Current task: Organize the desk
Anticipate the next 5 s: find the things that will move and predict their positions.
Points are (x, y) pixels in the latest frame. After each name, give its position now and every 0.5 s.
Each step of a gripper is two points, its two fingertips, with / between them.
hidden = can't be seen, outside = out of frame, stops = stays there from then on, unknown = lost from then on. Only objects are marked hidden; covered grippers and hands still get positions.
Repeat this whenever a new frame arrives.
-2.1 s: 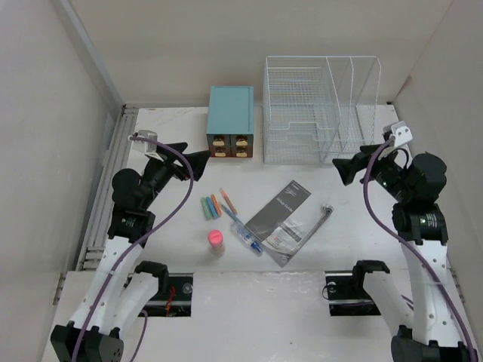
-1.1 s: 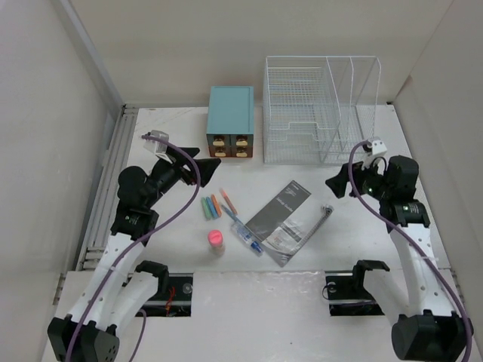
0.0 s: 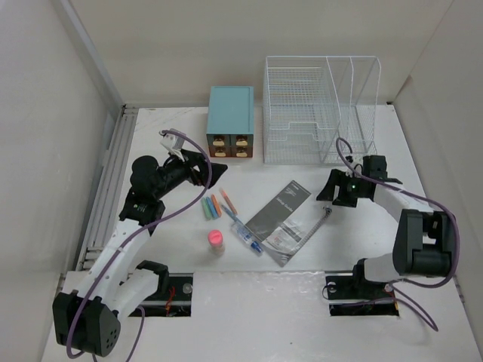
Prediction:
grey and white setup guide booklet: (288, 223) (288, 220) (289, 215) (290, 210) (305, 188) (309, 191) (304, 189) (303, 188) (304, 181) (304, 169) (297, 170)
clear spray bottle with blue cap: (247, 238) (244, 241) (240, 245) (236, 250) stops
robot's left gripper: (207, 155)/(227, 165) (206, 154)/(226, 166) (206, 154)/(226, 166) (208, 153)/(227, 166) (233, 162)/(243, 174) (263, 161)/(268, 180) (280, 170)/(281, 188) (291, 182)/(291, 184) (289, 177)/(289, 179) (283, 166)/(283, 169) (276, 169)/(276, 172)
robot's right gripper: (317, 198)/(331, 202) (307, 205)/(318, 207) (309, 207)/(310, 207) (324, 192)/(325, 192) (333, 169)/(334, 168) (326, 183)/(327, 182) (326, 177)/(326, 176) (325, 176)/(325, 175) (327, 176)/(345, 149) (323, 165)/(341, 140) (312, 169)/(320, 140)

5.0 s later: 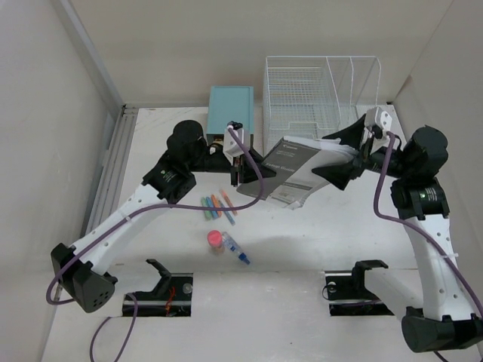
grey and white setup guide booklet: (297, 170) (297, 169) (299, 167) (296, 164) (293, 162) (296, 151) (309, 127) (371, 86) (370, 84) (348, 91) (340, 94)
robot's left gripper: (276, 170)/(277, 173) (278, 165)/(278, 168) (279, 161)/(280, 164) (272, 160)/(273, 164) (269, 159)/(269, 163) (269, 158)/(269, 161) (240, 130)/(256, 161) (182, 128)/(212, 142) (176, 140)/(207, 153) (177, 148)/(208, 161) (184, 150)/(214, 162)
robot's right gripper: (312, 168)/(321, 139) (314, 183)/(313, 154) (315, 178)/(316, 149) (315, 163)/(324, 130) (315, 170)/(317, 141) (313, 162)/(313, 159) (326, 129)/(327, 127) (378, 100)/(381, 100) (378, 95)/(380, 95) (353, 98)/(356, 98) (342, 100)/(344, 100)

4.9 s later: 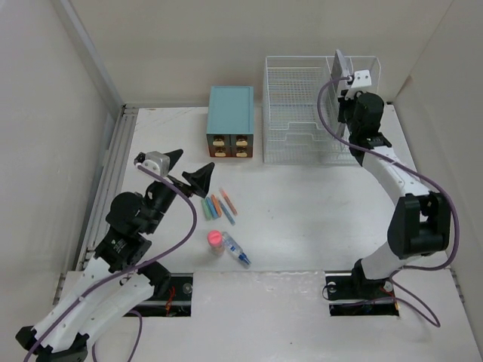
robot's left gripper: (183, 150)/(213, 162) (186, 151)/(216, 163) (187, 150)/(217, 163) (189, 149)/(219, 161) (210, 135)/(229, 135) (205, 146)/(215, 145) (208, 142)/(221, 142) (211, 143)/(225, 143) (216, 143)/(226, 143) (217, 151)/(226, 150) (215, 163)/(225, 163)
robot's right gripper: (342, 101)/(344, 100) (339, 102)/(341, 102) (337, 100)/(350, 99) (342, 92)/(359, 91) (309, 106)/(321, 97) (290, 138)/(305, 124) (290, 140)/(305, 127) stops

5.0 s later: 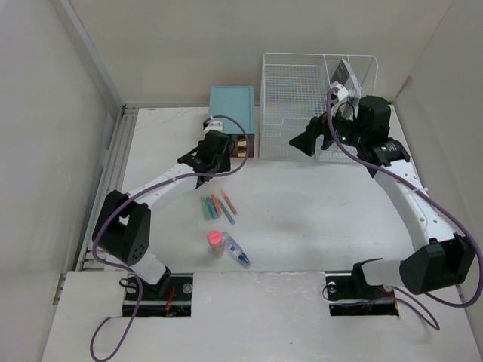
clear spray bottle with blue cap: (236, 250) (236, 250) (236, 250) (236, 250) (236, 250) (236, 250) (236, 250) (237, 248) (244, 241) stops
small jar with pink cap: (216, 241) (216, 241) (216, 241) (216, 241) (216, 241) (216, 241) (216, 241) (216, 240) (216, 226) hidden hidden
robot's left gripper: (215, 163)/(225, 163) (212, 168)/(233, 168) (204, 156)/(230, 156) (163, 161)/(193, 161) (155, 162)/(185, 161) (136, 167)/(165, 159) (136, 167)/(165, 159) (134, 168)/(163, 160) stops
robot's right gripper: (289, 141)/(304, 128) (289, 142)/(304, 129) (278, 167)/(283, 145) (252, 233)/(244, 206) (228, 243)/(218, 219) (215, 253)/(204, 231) (213, 253)/(205, 236) (212, 246)/(207, 234) (210, 228)/(205, 215) (208, 179)/(208, 165) (205, 157)/(208, 143)

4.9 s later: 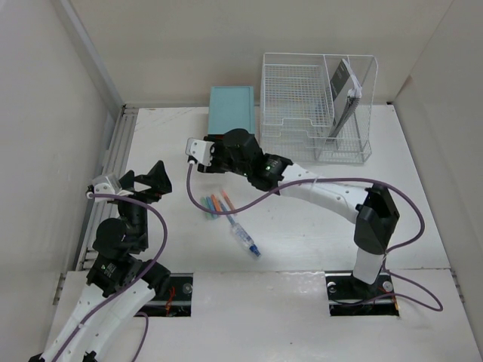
robot's right gripper: (205, 157)/(208, 144) (212, 145)/(216, 133) (211, 145)/(214, 133) (211, 145)/(214, 133) (211, 146)/(214, 132) (210, 147)/(214, 132) (211, 148)/(215, 134) (212, 147)/(215, 138) (210, 149)/(212, 140) (210, 148)/(212, 139) (211, 143)/(212, 136)

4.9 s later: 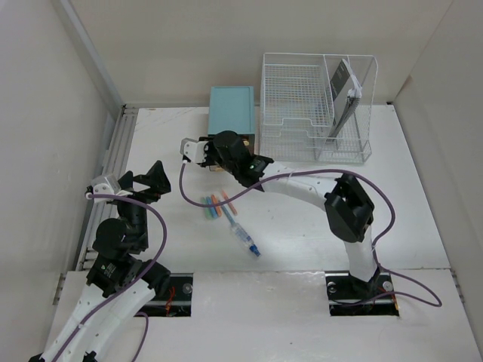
small translucent drawer with gold handle: (220, 158) (220, 158) (220, 158) (220, 158) (220, 158) hidden hidden (220, 138) hidden hidden (220, 137)
robot's left gripper: (131, 170)/(159, 160) (131, 170)/(159, 160) (131, 170)/(159, 160) (131, 170)/(159, 160) (130, 170)/(158, 161) (130, 170)/(158, 161) (130, 170)/(158, 161) (129, 171)/(157, 161) (129, 171)/(157, 161) (129, 171)/(157, 161) (158, 164)/(170, 162)
robot's right gripper: (210, 145)/(212, 137) (212, 142)/(213, 136) (212, 153)/(214, 141) (200, 155)/(200, 155) (215, 198)/(215, 198) (217, 168)/(217, 168) (222, 146)/(222, 146) (223, 140)/(223, 140) (225, 138)/(225, 138) (227, 139)/(227, 139) (225, 143)/(238, 122)

